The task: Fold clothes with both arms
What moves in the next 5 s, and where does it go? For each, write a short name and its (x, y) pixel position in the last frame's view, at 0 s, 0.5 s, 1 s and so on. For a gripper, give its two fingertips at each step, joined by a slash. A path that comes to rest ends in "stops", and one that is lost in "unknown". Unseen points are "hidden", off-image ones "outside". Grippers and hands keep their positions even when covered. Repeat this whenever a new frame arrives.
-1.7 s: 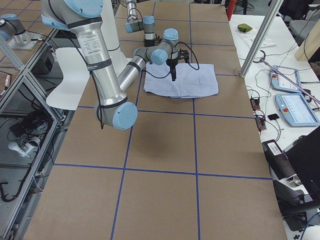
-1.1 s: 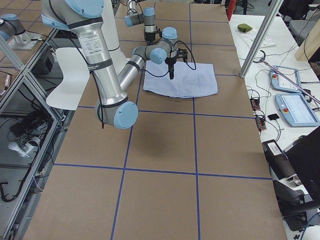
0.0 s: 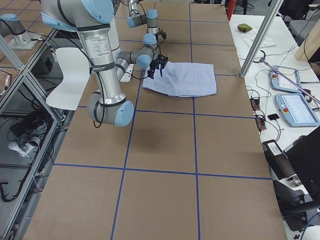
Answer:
robot's right gripper: (158, 71)/(153, 79) (156, 74)/(150, 83) (151, 78)/(145, 85) (152, 78)/(145, 85) (152, 80)/(146, 86) (151, 80)/(145, 86) (150, 79)/(144, 85) (150, 81)/(144, 87) (150, 82)/(143, 88) stops

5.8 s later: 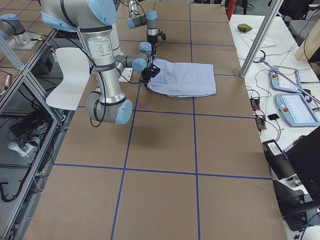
light blue shirt: (181, 79) (179, 77) (176, 75) (173, 73) (167, 71) (162, 69) (160, 69) (159, 68) (161, 69) (162, 69) (163, 69)
robot's left gripper: (154, 60)/(154, 60) (154, 59)/(154, 59) (152, 56)/(152, 56) (144, 49)/(144, 49) (136, 43)/(136, 43) (134, 40)/(134, 40) (131, 34)/(131, 34) (135, 37)/(135, 37) (145, 36)/(145, 36) (156, 41)/(156, 41) (162, 44)/(162, 44)
robot's right gripper: (147, 85)/(146, 85) (147, 82)/(147, 82) (147, 77)/(146, 77) (140, 68)/(139, 68) (134, 65)/(134, 65) (132, 61)/(132, 61) (131, 56)/(131, 56) (142, 56)/(142, 56) (152, 59)/(151, 59) (160, 63)/(160, 63) (166, 63)/(166, 63)

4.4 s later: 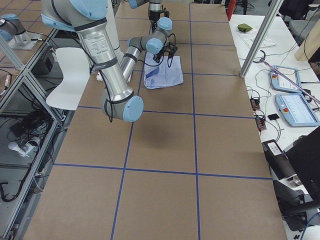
light blue shirt: (162, 69) (163, 69) (164, 69) (166, 69) (167, 70) stops
robot's left gripper: (155, 40)/(155, 40) (161, 43)/(161, 43) (166, 46)/(166, 46) (171, 50)/(171, 50) (173, 51)/(173, 51) (174, 51)/(174, 51) (174, 50)/(174, 51) (178, 42)/(182, 45) (182, 37)/(186, 40) stops
robot's right gripper: (159, 62)/(158, 63) (165, 63)/(165, 63) (172, 65)/(172, 66) (176, 67)/(176, 67) (177, 68)/(177, 68) (178, 69)/(178, 70) (180, 67)/(179, 69) (184, 58)/(180, 66) (177, 58)/(175, 67) (182, 65)/(183, 73) (192, 72)/(193, 80)

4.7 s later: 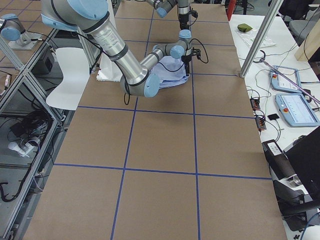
robot's left gripper: (183, 36)/(186, 39) (184, 35)/(187, 38) (190, 30)/(192, 33) (199, 14)/(199, 19) (196, 3)/(194, 8) outside/(192, 4) (189, 1)/(188, 6) outside/(185, 3) outside outside/(178, 0) outside/(178, 0)
robot's right gripper: (186, 68)/(187, 75) (194, 73)/(196, 81) (208, 76)/(210, 85) (222, 87)/(227, 97) (219, 111)/(227, 125) (201, 139)/(206, 155) (190, 154)/(194, 171) (187, 157)/(189, 174) (186, 155)/(187, 173) (186, 154)/(186, 172) (188, 151)/(186, 168)

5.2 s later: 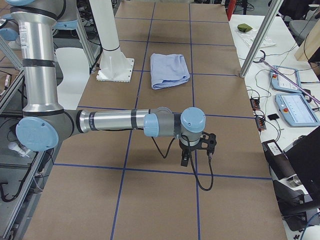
robot's right gripper: (188, 145)/(184, 162) (178, 149)/(174, 166) (175, 151)/(172, 168) (170, 151)/(168, 168) (166, 150)/(165, 168) (167, 150)/(166, 168) (168, 153)/(166, 171) (170, 153)/(168, 171) stops

